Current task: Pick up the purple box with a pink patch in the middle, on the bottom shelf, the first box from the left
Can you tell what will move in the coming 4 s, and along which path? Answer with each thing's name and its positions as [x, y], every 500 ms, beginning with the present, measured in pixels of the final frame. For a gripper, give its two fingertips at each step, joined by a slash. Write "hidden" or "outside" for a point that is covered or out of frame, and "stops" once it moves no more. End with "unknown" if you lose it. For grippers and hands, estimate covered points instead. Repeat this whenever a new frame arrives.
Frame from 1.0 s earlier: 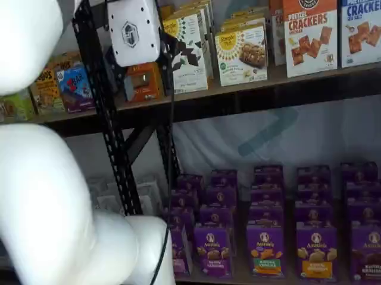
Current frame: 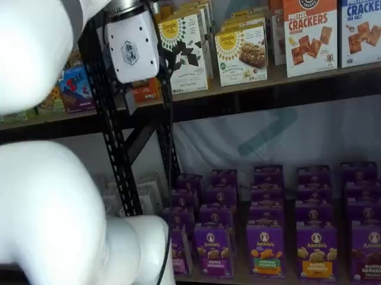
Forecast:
gripper: [133, 109]/[166, 104] [134, 132]/[166, 130] [140, 159]/[170, 158] [148, 180]/[177, 180] [155, 207]/[182, 207] [161, 230]/[186, 230] [168, 244]/[193, 243] [167, 252]/[191, 253] [169, 251]/[192, 251]

